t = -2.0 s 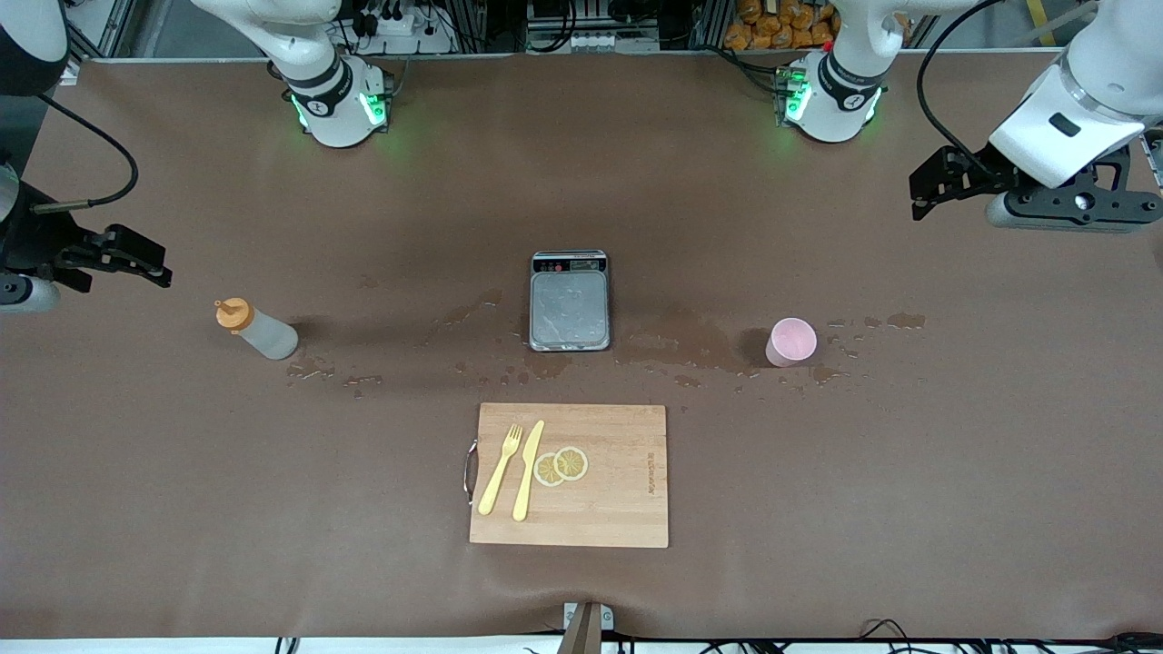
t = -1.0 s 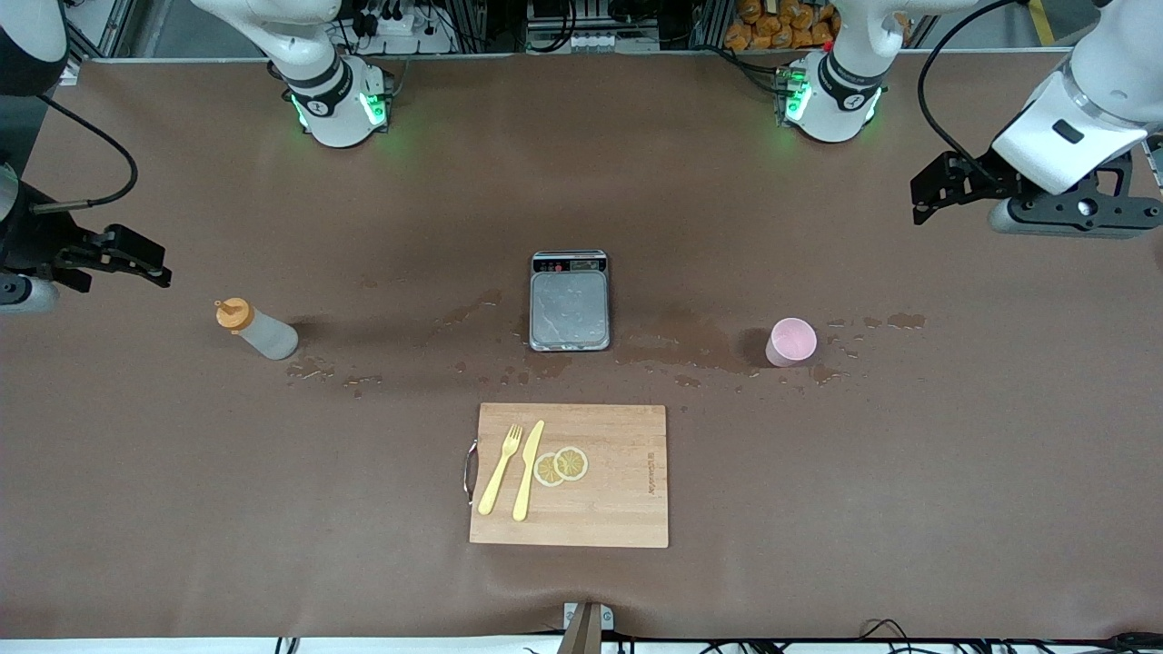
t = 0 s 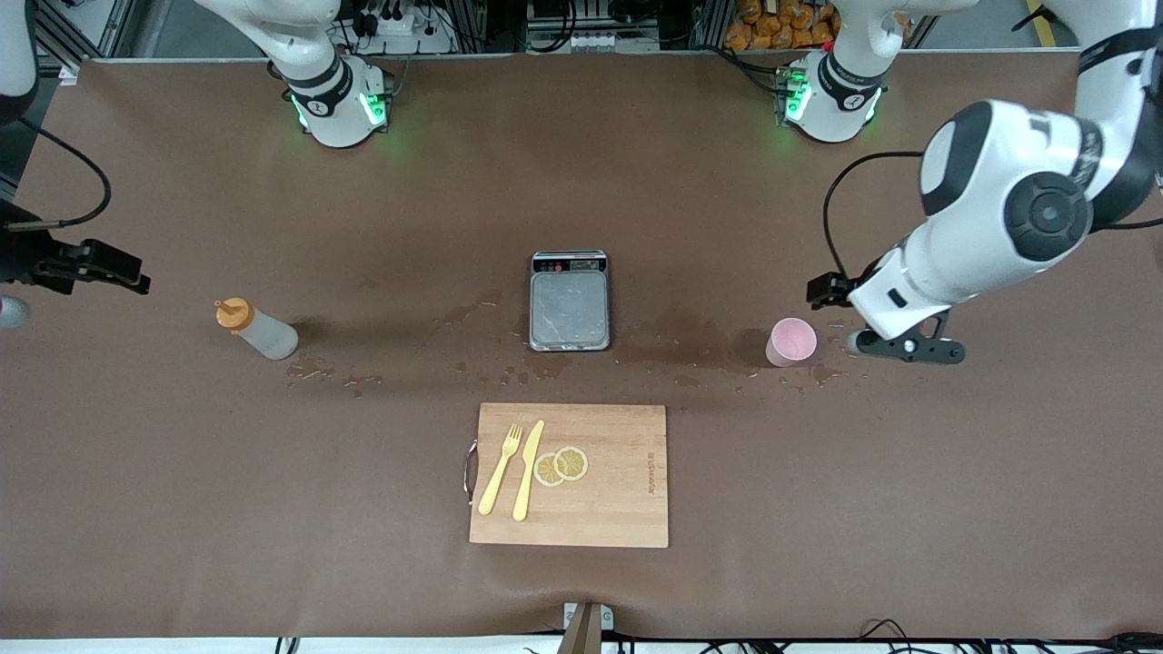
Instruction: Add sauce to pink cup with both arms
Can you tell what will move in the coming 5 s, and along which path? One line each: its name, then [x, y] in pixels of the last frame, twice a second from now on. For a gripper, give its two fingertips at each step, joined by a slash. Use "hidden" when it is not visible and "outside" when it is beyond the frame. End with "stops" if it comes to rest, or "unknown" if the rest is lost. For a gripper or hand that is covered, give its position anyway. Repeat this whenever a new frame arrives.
pink cup: [790, 342] [790, 342] [790, 342] [790, 342] [790, 342] [790, 342] [790, 342] [792, 347] [757, 351] [704, 343] [646, 326]
robot's left gripper: [815, 306]/[874, 313] [790, 336]/[843, 342] [801, 349]/[851, 351] [799, 344]/[848, 346] [797, 343]/[845, 345] [792, 340]/[837, 343] [804, 342]/[817, 343] [810, 346]/[812, 346] [780, 354]/[782, 354] [719, 338]/[721, 337] [664, 319]/[666, 318]
robot's right gripper: [73, 287]/[144, 287] [73, 293]/[132, 300] [89, 305]/[132, 317] [105, 312]/[131, 329] [133, 320]/[153, 340] [151, 312]/[164, 343] [193, 305]/[202, 346] [218, 304]/[222, 347] [237, 304]/[241, 347] [247, 304]/[251, 347] [261, 303]/[268, 346]

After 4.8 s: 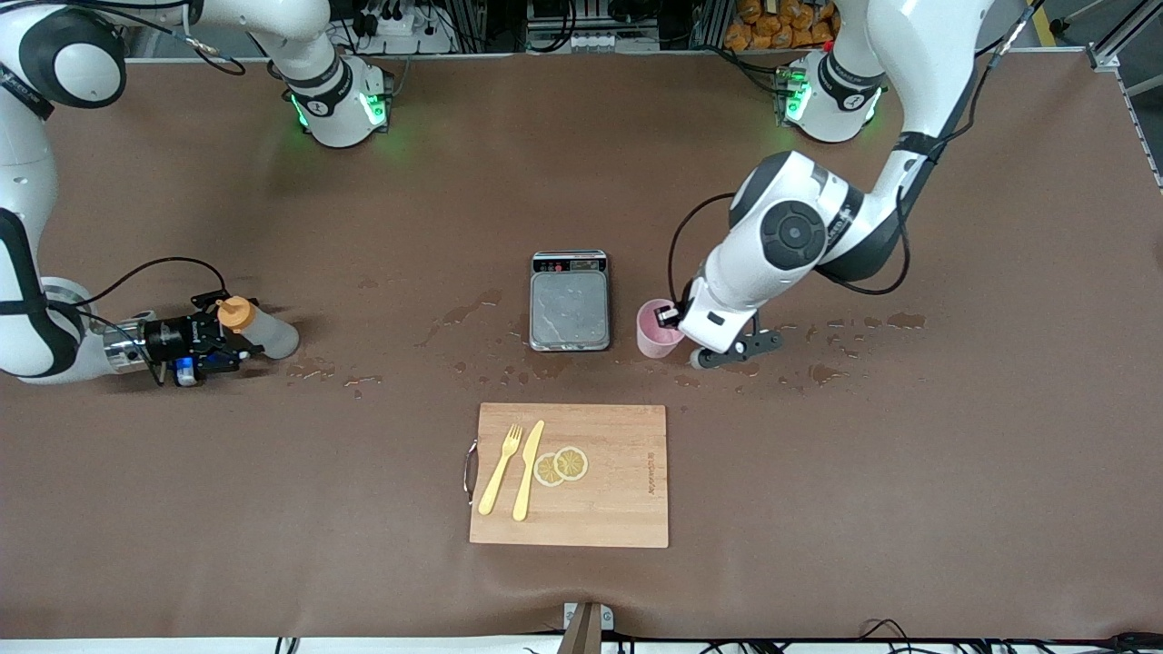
pink cup: [660, 329] [623, 321] [595, 310] [567, 298] stops
sauce bottle with orange cap: [260, 329] [260, 325] [259, 328] [258, 331] [260, 331] [264, 329] [267, 326] [287, 321] [344, 313] [392, 304] [434, 300]
robot's left gripper: [677, 323]/[679, 323] [639, 315]/[641, 314] [592, 295]/[594, 294] [584, 293]/[585, 292] [576, 296]/[594, 292] [569, 314]/[617, 303] [638, 325]/[693, 315] [757, 332]/[815, 320] [822, 315]/[882, 302] [868, 298]/[934, 294] [884, 263]/[955, 265]
robot's right gripper: [256, 302]/[262, 345] [268, 309]/[272, 337] [266, 312]/[270, 337] [267, 318]/[272, 339] [270, 318]/[275, 337] [272, 316]/[280, 336] [272, 313]/[281, 334] [289, 306]/[299, 328] [344, 297]/[353, 320] [381, 288]/[387, 311] [416, 284]/[418, 308]

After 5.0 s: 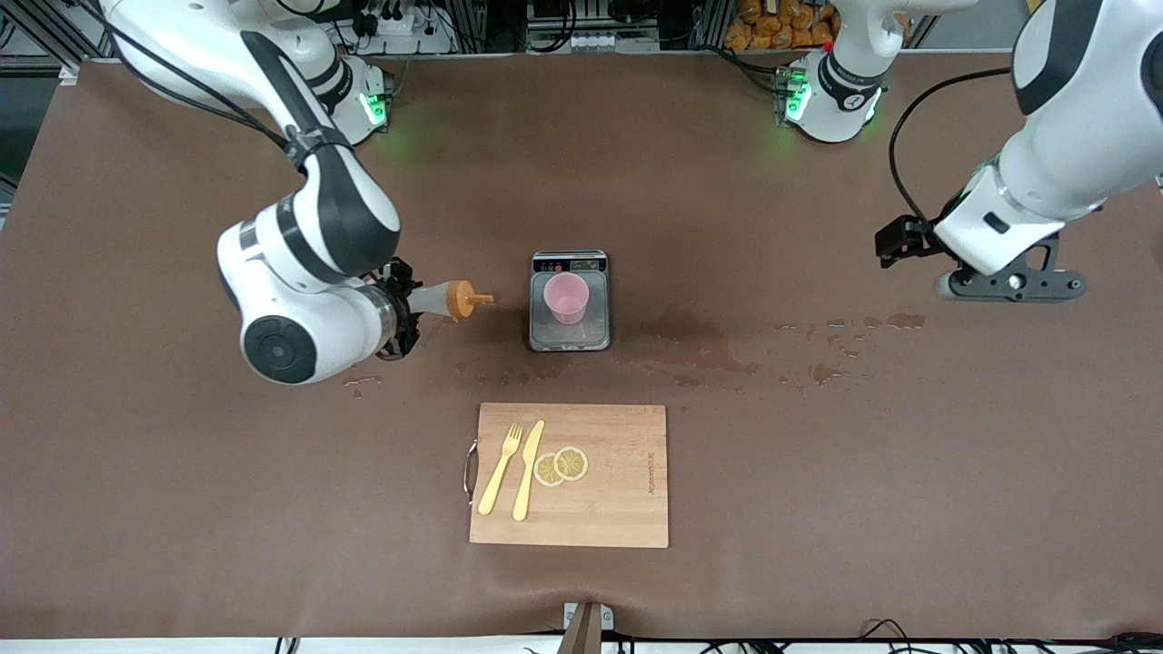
sauce bottle with orange cap: [436, 300] [450, 300] [463, 300] [469, 299] [475, 298] [460, 307] [416, 320] [322, 320] [254, 327] stops
robot's left gripper: [885, 262]/[956, 264] [917, 249]/[990, 248] [921, 245]/[994, 244] [938, 243]/[1011, 241] [942, 233]/[1015, 236] [944, 230]/[1017, 236] stops
robot's right gripper: [417, 284]/[419, 307] [425, 283]/[426, 306] [436, 281]/[435, 304] [447, 279]/[446, 301] [447, 280]/[446, 300] [441, 285]/[440, 305] [399, 304]/[399, 325] [317, 307]/[322, 329] [263, 314]/[269, 336] [254, 313]/[260, 333] [256, 314]/[260, 332]

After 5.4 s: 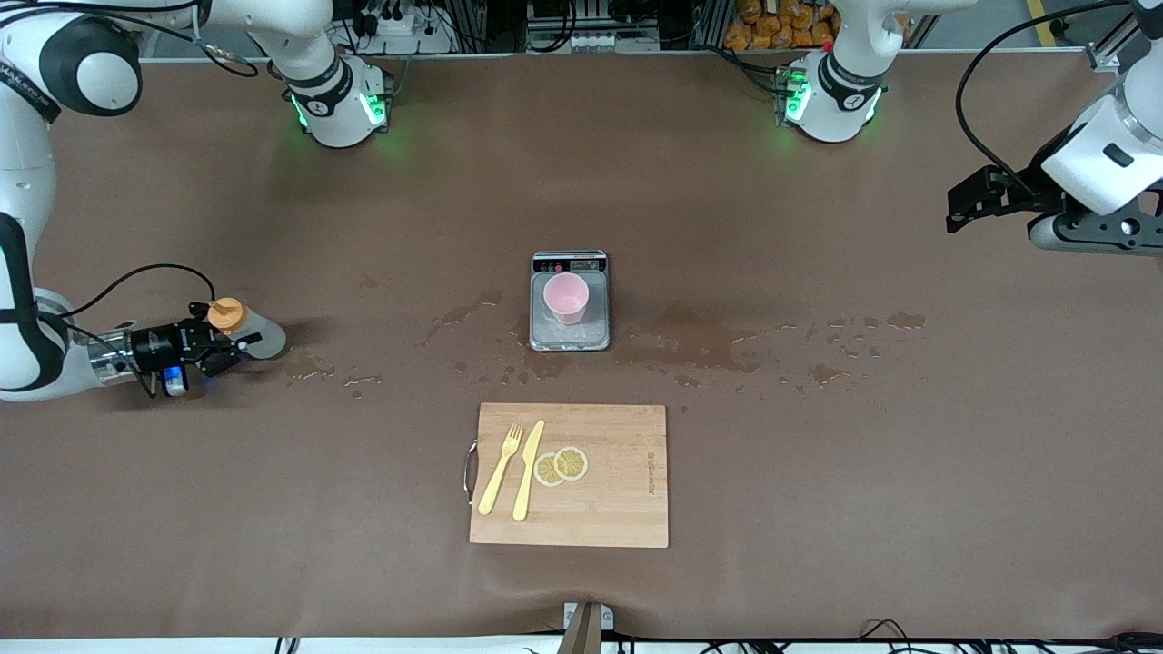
robot's right gripper: [257, 318]/[261, 334] [260, 319]/[263, 335] [235, 312]/[245, 350] [180, 313]/[193, 355] [177, 312]/[205, 349] [210, 301]/[252, 330] [235, 298]/[283, 322] [185, 317]/[240, 321] [195, 304]/[252, 296] [182, 303]/[243, 292] [136, 305]/[206, 293]

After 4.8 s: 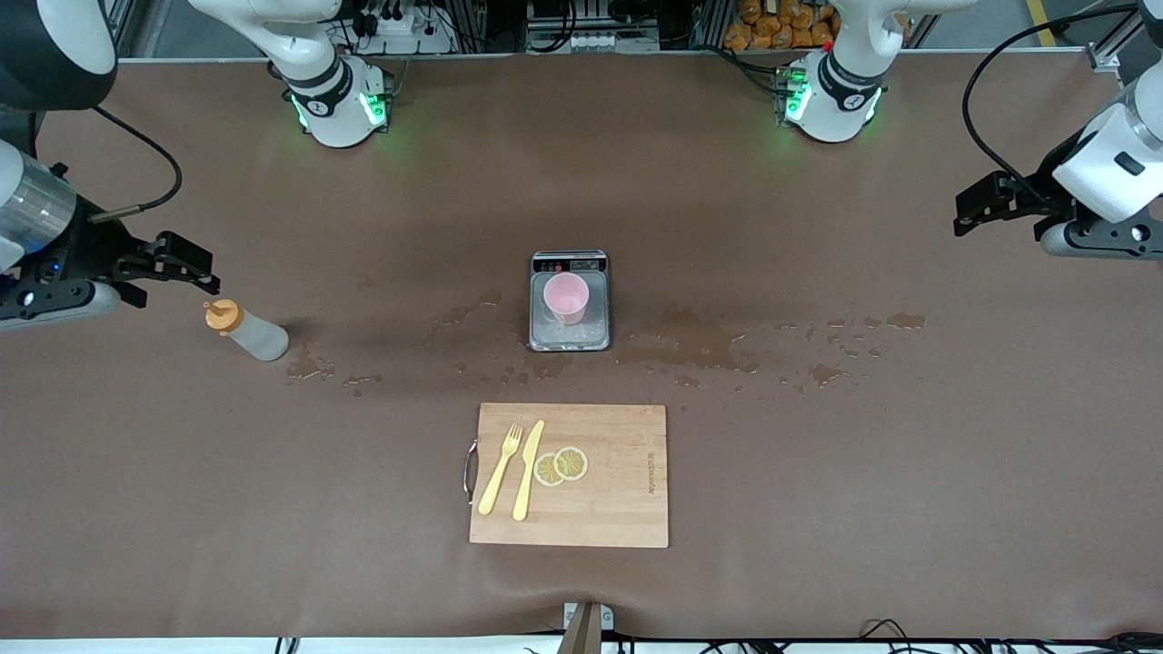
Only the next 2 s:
robot's right gripper: [147, 301]/[215, 289] [132, 309]/[205, 296] [126, 311]/[200, 298] stops

